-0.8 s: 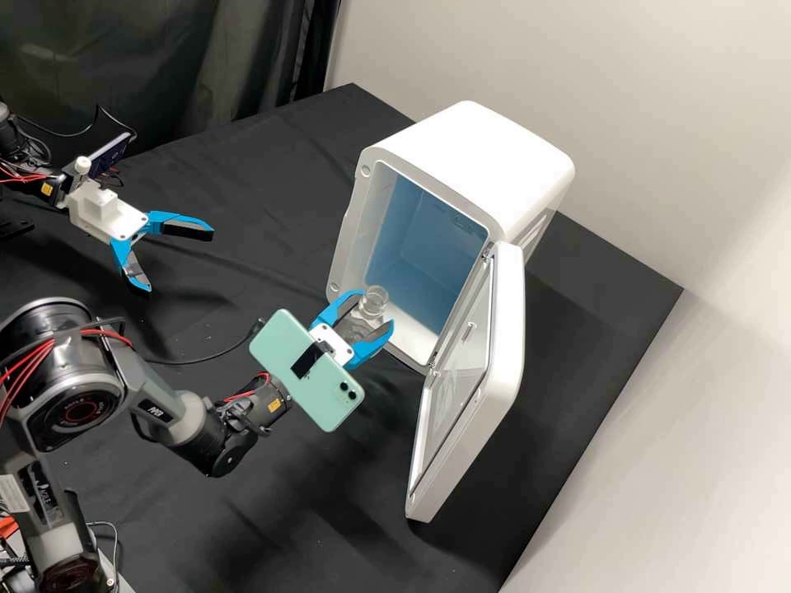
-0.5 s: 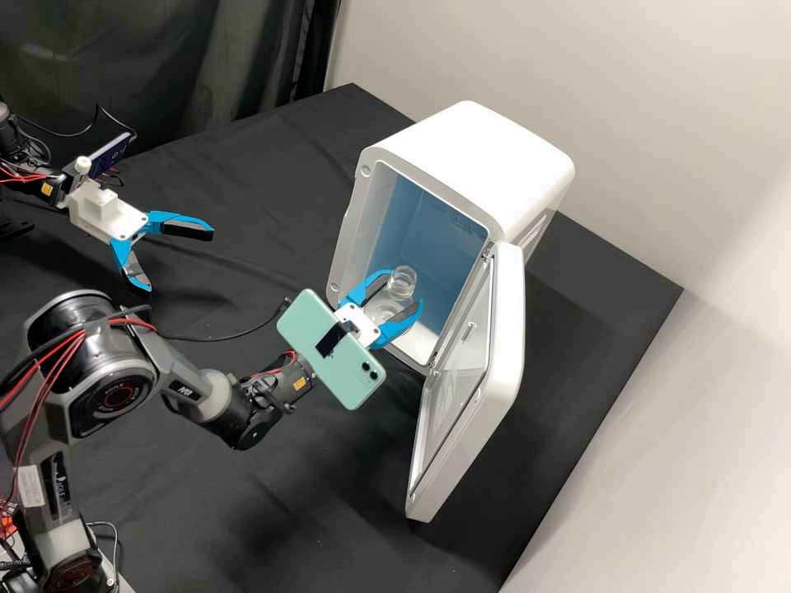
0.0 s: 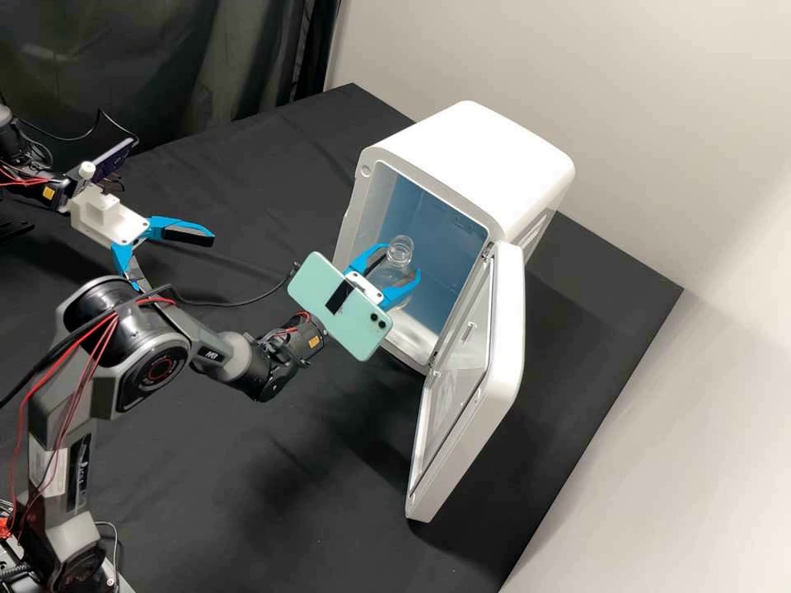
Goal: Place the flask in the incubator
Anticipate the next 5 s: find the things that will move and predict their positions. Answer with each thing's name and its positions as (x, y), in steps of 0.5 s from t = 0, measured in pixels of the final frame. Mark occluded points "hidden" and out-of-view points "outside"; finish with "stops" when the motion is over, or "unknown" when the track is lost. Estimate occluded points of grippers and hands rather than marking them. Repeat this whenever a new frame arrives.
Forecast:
clear glass flask: (389, 276) (400, 271) (411, 266) (418, 264) (421, 265) (423, 265) (425, 268) stops
robot's right gripper: (397, 273) (407, 278) (414, 262) (427, 262) (433, 262) (433, 266) (432, 268) (436, 271) (436, 271) (436, 272) (430, 280)

